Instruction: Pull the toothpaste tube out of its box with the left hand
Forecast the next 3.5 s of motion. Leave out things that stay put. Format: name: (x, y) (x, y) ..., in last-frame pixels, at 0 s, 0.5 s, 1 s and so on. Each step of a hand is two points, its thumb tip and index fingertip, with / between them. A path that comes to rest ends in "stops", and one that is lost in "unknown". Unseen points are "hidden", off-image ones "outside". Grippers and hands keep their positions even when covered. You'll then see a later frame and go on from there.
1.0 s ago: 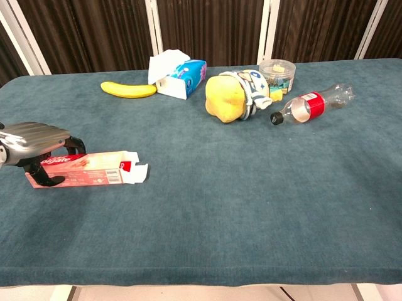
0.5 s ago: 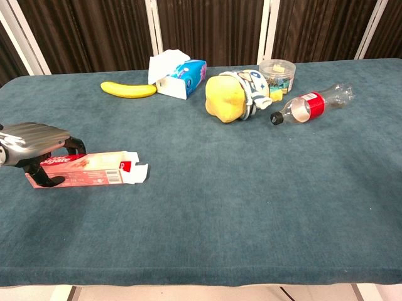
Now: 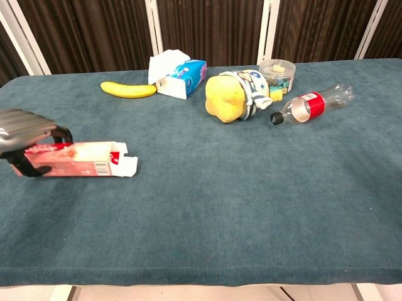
pink toothpaste box: (70, 159) (43, 132) (35, 120) (32, 92) (25, 53) (35, 147) (43, 184) (42, 197)
pink toothpaste tube: (80, 159) (50, 133) (80, 142) (85, 146) (79, 168) stops
left robot hand: (50, 169)/(69, 145) (5, 134)/(35, 112) (1, 117)/(27, 96) outside outside (0, 159)/(4, 130) (0, 194)/(26, 168) (0, 194)/(35, 156)

